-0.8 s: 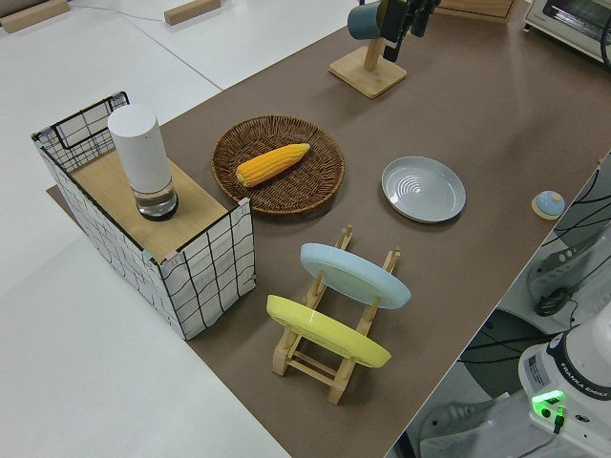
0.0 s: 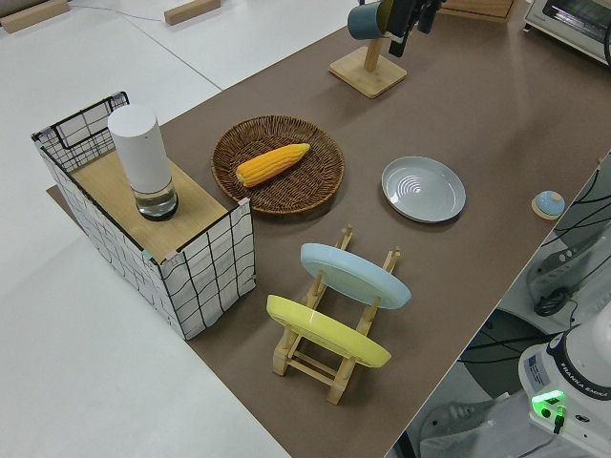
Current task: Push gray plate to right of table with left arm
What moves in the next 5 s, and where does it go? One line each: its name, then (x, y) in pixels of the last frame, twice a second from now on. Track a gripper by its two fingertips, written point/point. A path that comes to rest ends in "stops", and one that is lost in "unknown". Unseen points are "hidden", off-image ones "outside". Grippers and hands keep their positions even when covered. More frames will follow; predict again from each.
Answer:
gray plate: (424, 189) (424, 189) (424, 189) (424, 189) (424, 189) (424, 189) (424, 189) (425, 188) (426, 187) (434, 178) (449, 160)
black robot gripper: (395, 54)/(424, 32) (387, 73)/(414, 48) (387, 113)/(412, 87) (388, 158)/(411, 131) (390, 203)/(410, 176) (398, 223)/(415, 198) (404, 226)/(416, 209) (408, 222)/(416, 211) (411, 218)/(416, 211) (421, 207)/(424, 203) (441, 188)/(444, 184)

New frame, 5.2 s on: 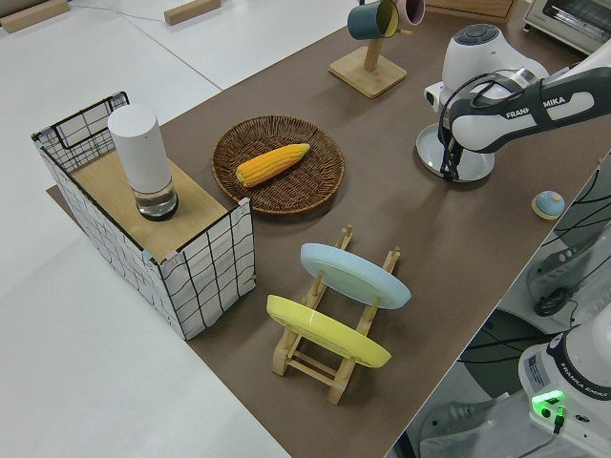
gray plate: (455, 153) (470, 139) (485, 126) (503, 114) (506, 106) stops
black robot gripper: (449, 180)/(452, 177) (465, 167)/(468, 163) (482, 154)/(485, 150) (501, 141)/(504, 137) (505, 134)/(510, 126) (503, 128)/(510, 115) (495, 124)/(503, 105) (488, 119)/(496, 94) (468, 104)/(482, 78) (441, 83)/(464, 58) (415, 63)/(446, 39)

